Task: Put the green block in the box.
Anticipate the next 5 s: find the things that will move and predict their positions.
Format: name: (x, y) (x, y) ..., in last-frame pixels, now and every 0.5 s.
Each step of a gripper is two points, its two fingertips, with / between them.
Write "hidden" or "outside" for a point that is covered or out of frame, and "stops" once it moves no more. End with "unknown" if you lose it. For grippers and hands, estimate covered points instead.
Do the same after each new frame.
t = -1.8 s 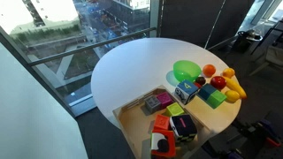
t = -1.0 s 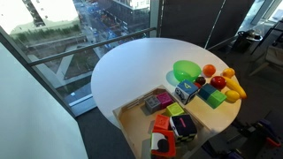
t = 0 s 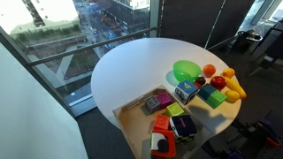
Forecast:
gripper: outside/(264, 68) (262, 65)/(249, 74) (252, 68)/(239, 76) (251, 69)/(238, 77) (242, 78)/(229, 87) (234, 85)/(221, 93) (231, 90)/(218, 98) (228, 93)/(215, 101) (223, 97)/(214, 102) (224, 95)/(217, 100) (224, 91)/(216, 96)

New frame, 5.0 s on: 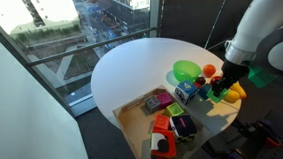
green block: (218, 94) (210, 92) (201, 93) (189, 101) (179, 108) (172, 109) (165, 109) (163, 109) stops
gripper: (224, 91)/(216, 96) (219, 88)/(210, 93) (208, 88)/(199, 93) (195, 97)/(186, 102) (183, 104)/(174, 109) (174, 102)/(165, 107) (177, 102)/(163, 110) (183, 96)/(167, 103) (200, 88)/(183, 95) (223, 77)/(205, 85) (251, 67)/(230, 76)

